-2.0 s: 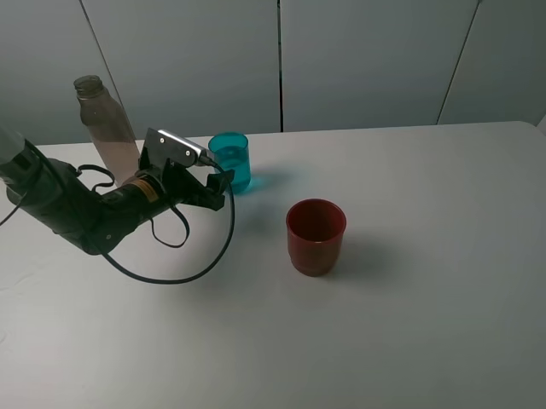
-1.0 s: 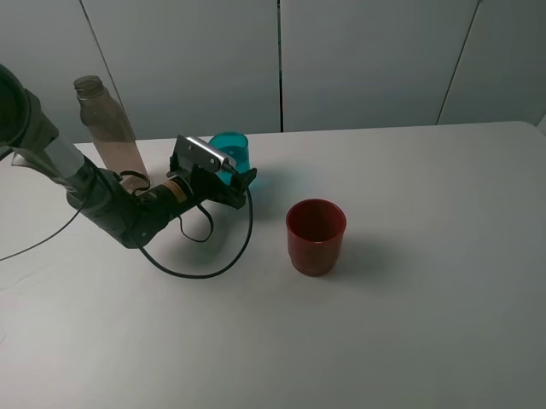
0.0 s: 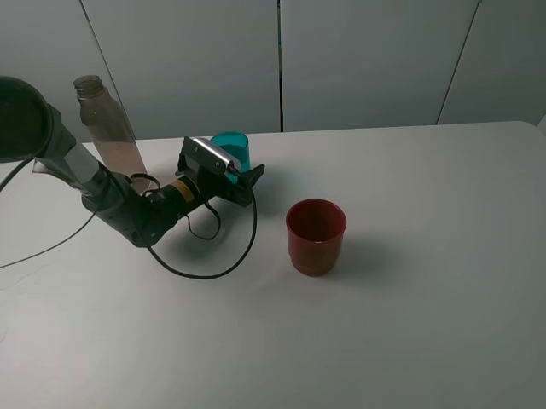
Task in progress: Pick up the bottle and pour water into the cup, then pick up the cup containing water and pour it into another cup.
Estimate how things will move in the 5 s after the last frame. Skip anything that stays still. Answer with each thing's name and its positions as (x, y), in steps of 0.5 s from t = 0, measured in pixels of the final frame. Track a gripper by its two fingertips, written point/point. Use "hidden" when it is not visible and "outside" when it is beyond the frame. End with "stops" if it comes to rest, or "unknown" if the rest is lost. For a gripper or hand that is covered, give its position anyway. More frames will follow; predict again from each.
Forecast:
teal translucent cup: (230, 163) (232, 162) (234, 162) (235, 161) (231, 149) (221, 136) (220, 134) (222, 136) (234, 151) (250, 161) (260, 167)
black robot gripper: (264, 166)/(224, 150) (264, 164)/(224, 148) (264, 164)/(227, 149) (263, 163)/(229, 149) (259, 154)/(224, 137) (254, 146)/(217, 124) (254, 149)/(216, 121) (256, 156)/(217, 122) (265, 175)/(231, 131) (278, 188)/(251, 140) (284, 194)/(263, 145)

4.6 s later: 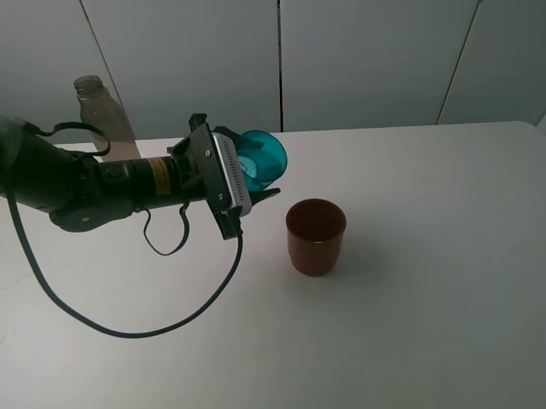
teal translucent cup: (253, 163) (261, 168) (269, 173) (270, 176) (269, 178) (272, 180) (269, 175) (266, 175) (263, 173) (266, 172) (271, 174)
black robot gripper: (281, 190)/(255, 141) (285, 195)/(265, 146) (289, 201)/(276, 151) (288, 204)/(278, 154) (286, 207)/(278, 156) (286, 208)/(280, 159) (282, 204)/(278, 153) (279, 204)/(275, 152) (275, 202)/(272, 151) (274, 202)/(276, 151) (276, 203)/(284, 155)

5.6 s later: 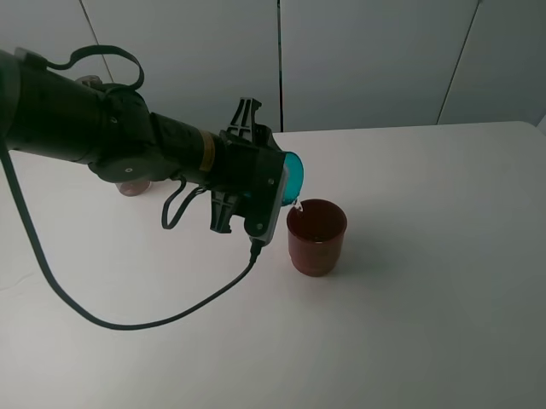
teal translucent cup: (270, 175) (275, 175) (277, 175) (280, 174) (281, 165) (284, 164) (292, 162) (301, 154) (302, 154) (319, 147) (312, 101)
black robot gripper: (275, 204)/(284, 156) (277, 204)/(288, 157) (278, 204)/(291, 158) (278, 203)/(293, 158) (277, 194)/(296, 149) (279, 193)/(299, 149) (285, 190)/(307, 147) (294, 182)/(316, 139) (295, 182)/(317, 139) (319, 175)/(330, 127) (326, 130)/(310, 80)

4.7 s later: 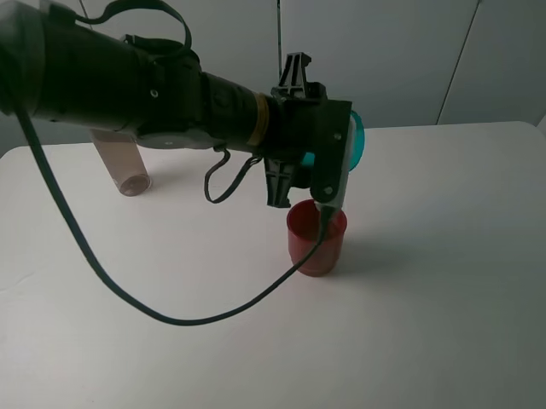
teal translucent cup: (331, 141) (296, 72) (254, 95) (232, 118) (233, 136) (235, 146) (236, 151) stops
black robot gripper: (338, 170)/(339, 118) (317, 102)/(288, 54) (279, 110)/(245, 83) (258, 123)/(221, 109) (258, 138)/(221, 126) (259, 145)/(222, 136) (263, 149)/(220, 138) (259, 148)/(212, 136) outside outside outside

